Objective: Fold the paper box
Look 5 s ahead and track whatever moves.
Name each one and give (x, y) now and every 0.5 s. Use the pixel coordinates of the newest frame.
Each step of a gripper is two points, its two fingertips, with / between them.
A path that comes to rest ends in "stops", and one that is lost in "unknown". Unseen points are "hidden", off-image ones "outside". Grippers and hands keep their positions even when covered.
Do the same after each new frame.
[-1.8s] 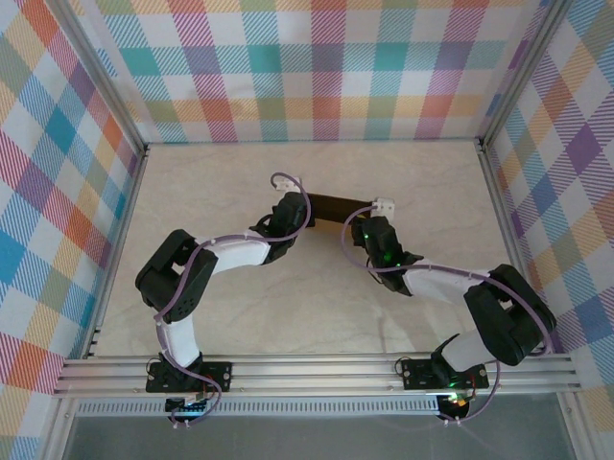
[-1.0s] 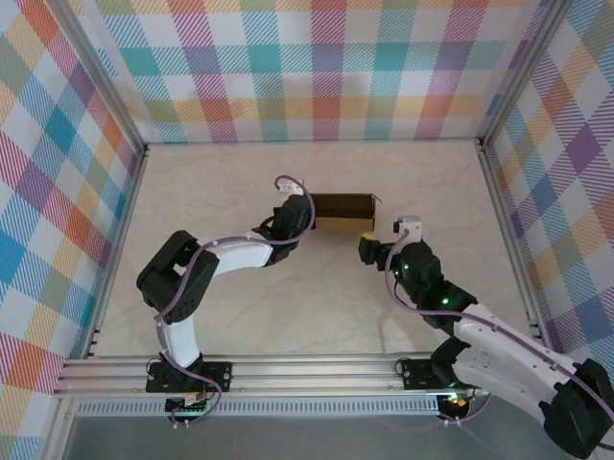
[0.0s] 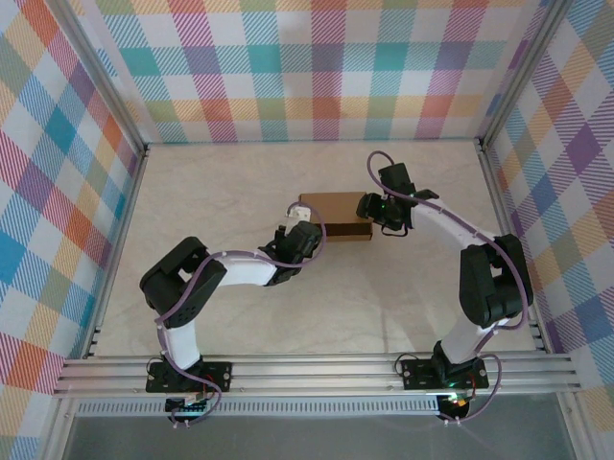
brown cardboard box: (336, 217) (334, 213) (335, 213) (335, 213) (335, 213) (334, 214) (331, 215) (329, 214) (327, 213) (329, 209) (337, 200)
robot's left gripper: (291, 228)/(304, 230) (289, 248)/(319, 262) (298, 212)/(323, 214) (290, 219)/(304, 216) (293, 220)/(303, 217) (295, 221)/(301, 218) (294, 220)/(298, 218) (290, 220)/(293, 218) (288, 221)/(293, 217) (272, 223)/(288, 217) (293, 212)/(316, 237)
robot's right gripper: (363, 211)/(381, 218) (362, 208)/(381, 216) (362, 211)/(377, 216) (364, 214)/(375, 217) (363, 208)/(380, 218) (359, 204)/(374, 217) (358, 205)/(371, 218) (355, 206)/(368, 220) (349, 208)/(354, 216) (351, 206)/(355, 214) (359, 197)/(362, 205)

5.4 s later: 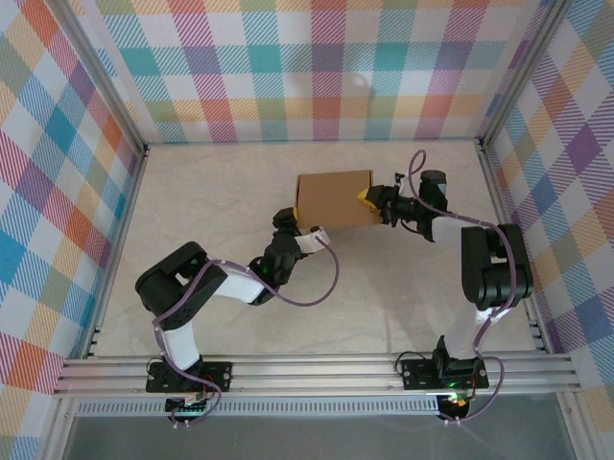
brown cardboard box: (336, 199) (336, 201) (337, 202) (337, 203) (337, 207) (340, 222) (331, 230) (324, 237) (320, 240) stops
robot's left gripper: (295, 210)/(308, 231) (295, 209)/(304, 223) (297, 212)/(303, 221) (298, 213)/(303, 222) (300, 218)/(305, 227) (301, 229)/(305, 240) (291, 242)/(295, 253) (279, 247)/(285, 257) stops
robot's right gripper: (360, 197)/(362, 205) (360, 200)/(362, 209) (361, 200)/(362, 209) (361, 200)/(362, 209) (365, 194)/(370, 212) (386, 201)/(402, 215) (390, 211)/(412, 215) (372, 219)/(392, 207) (350, 223)/(358, 210) (353, 219)/(355, 217) (353, 218)/(354, 216)

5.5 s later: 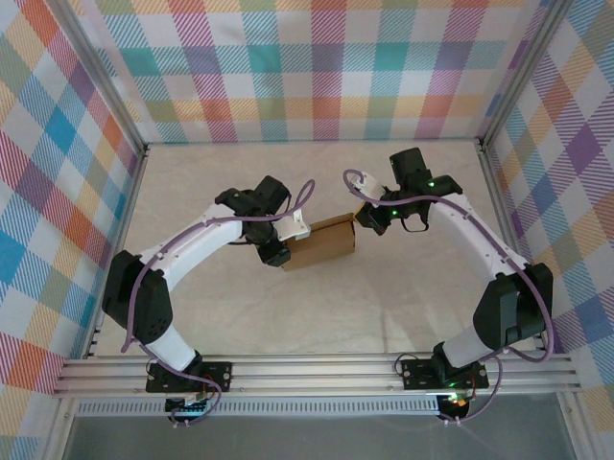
robot's left gripper: (278, 249)/(283, 259) (280, 247)/(286, 257) (284, 245)/(289, 254) (284, 244)/(290, 253) (284, 244)/(290, 253) (284, 244)/(291, 253) (280, 243)/(294, 261) (274, 234)/(296, 258) (262, 233)/(281, 248) (265, 236)/(271, 240) (266, 234)/(273, 239)

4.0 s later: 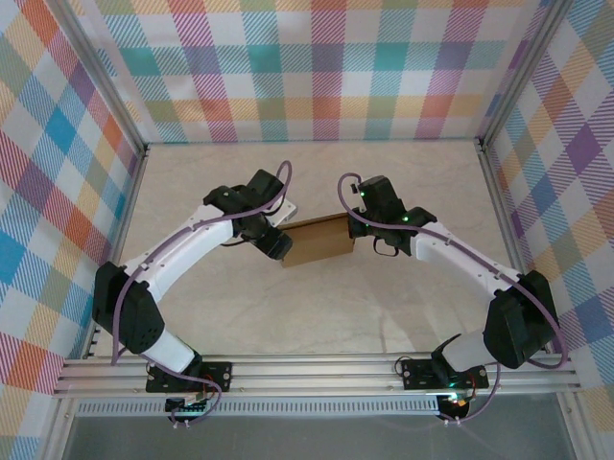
robot's left gripper: (262, 233)/(282, 249) (265, 236)/(271, 240) (266, 234)/(273, 239) (270, 232)/(274, 235) (272, 234)/(273, 234) (274, 231)/(274, 231) (280, 223)/(280, 223) (280, 223)/(280, 223) (280, 225)/(280, 225) stops

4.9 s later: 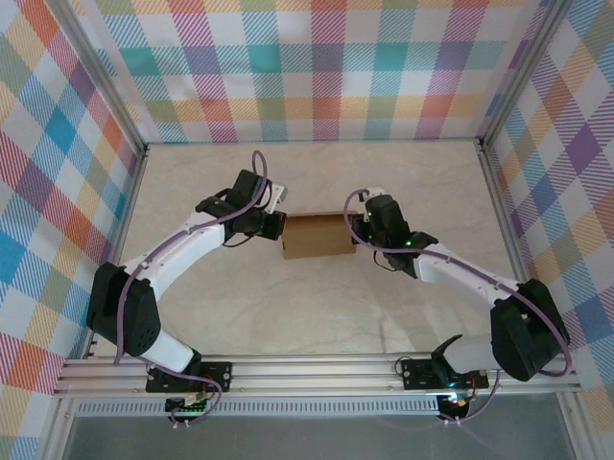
brown cardboard box: (320, 235) (325, 235) (329, 235) (334, 235) (334, 238) (334, 241) (334, 243) (335, 243) (337, 241) stops
robot's left gripper: (282, 227)/(282, 227) (292, 226)/(292, 226) (295, 224)/(295, 224) (295, 226)/(298, 227) (286, 236)/(304, 243) (285, 230)/(310, 231) (291, 237)/(306, 232) (298, 244)/(307, 241) (301, 241)/(309, 239) stops
robot's right gripper: (354, 219)/(357, 219) (344, 219)/(370, 214) (352, 213)/(376, 214) (352, 213)/(374, 218) (354, 209)/(375, 215) (352, 207)/(372, 213) (352, 207)/(372, 213) (354, 208)/(371, 213) (357, 216)/(377, 224) (366, 217)/(376, 222) (370, 215)/(378, 224)

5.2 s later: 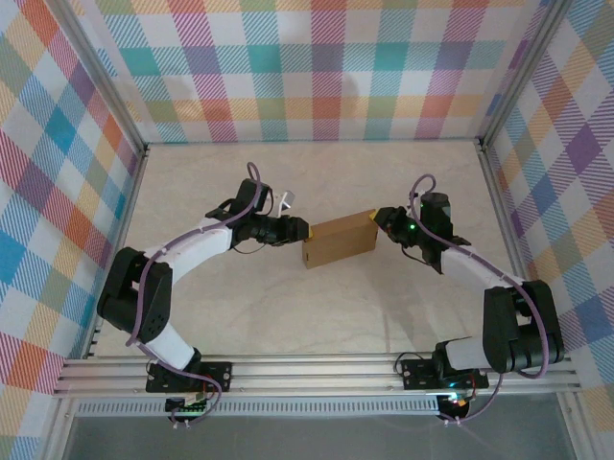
brown cardboard box: (340, 240) (340, 239) (340, 239) (341, 238) (341, 237) (339, 232) (334, 221) (330, 209) stops
robot's left gripper: (301, 239)/(310, 237) (299, 240)/(311, 237) (289, 232)/(314, 228) (312, 203)/(327, 227) (315, 227)/(317, 243) (309, 221)/(311, 234) (306, 207)/(307, 220) (306, 205)/(306, 224) (281, 193)/(299, 223) (194, 216)/(228, 219) (196, 231)/(228, 228)
robot's right gripper: (373, 217)/(376, 221) (371, 214)/(377, 221) (370, 214)/(381, 226) (375, 212)/(389, 225) (380, 218)/(394, 231) (381, 218)/(395, 232) (382, 219)/(397, 233) (384, 220)/(399, 235) (386, 217)/(412, 229) (405, 220)/(438, 221) (406, 221)/(438, 222)

